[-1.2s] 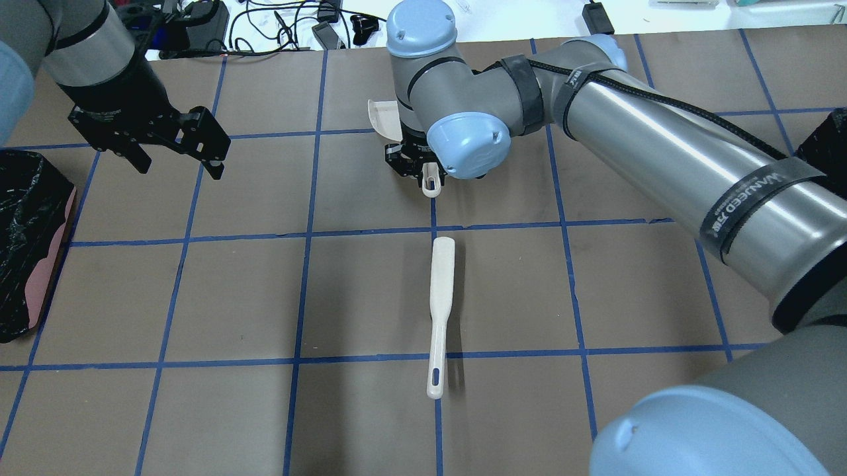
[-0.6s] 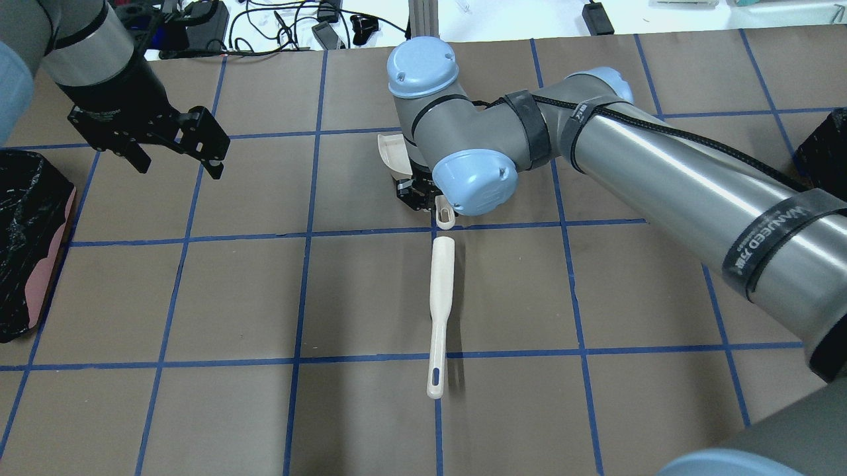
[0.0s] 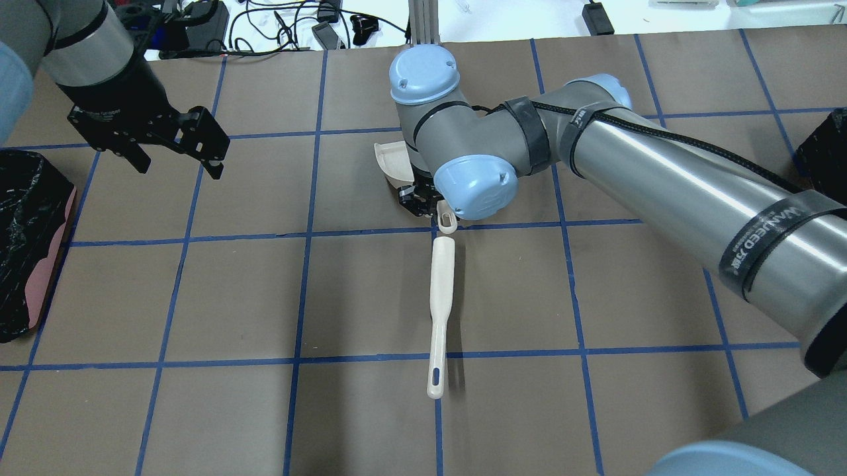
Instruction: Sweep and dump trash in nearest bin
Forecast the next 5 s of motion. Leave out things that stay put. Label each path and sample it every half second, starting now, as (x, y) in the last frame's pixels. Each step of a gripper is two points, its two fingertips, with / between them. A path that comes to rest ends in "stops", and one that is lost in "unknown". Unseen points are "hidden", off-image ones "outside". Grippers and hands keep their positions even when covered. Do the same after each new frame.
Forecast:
robot's right gripper: (441, 222)/(459, 219) (440, 221)/(458, 217) (441, 220)/(459, 217) (441, 222)/(459, 218) (441, 222)/(460, 218) (427, 216)/(471, 209) (428, 190)/(478, 183) (479, 157)/(536, 151) (508, 150)/(569, 145) (538, 145)/(602, 141) (553, 143)/(619, 140)

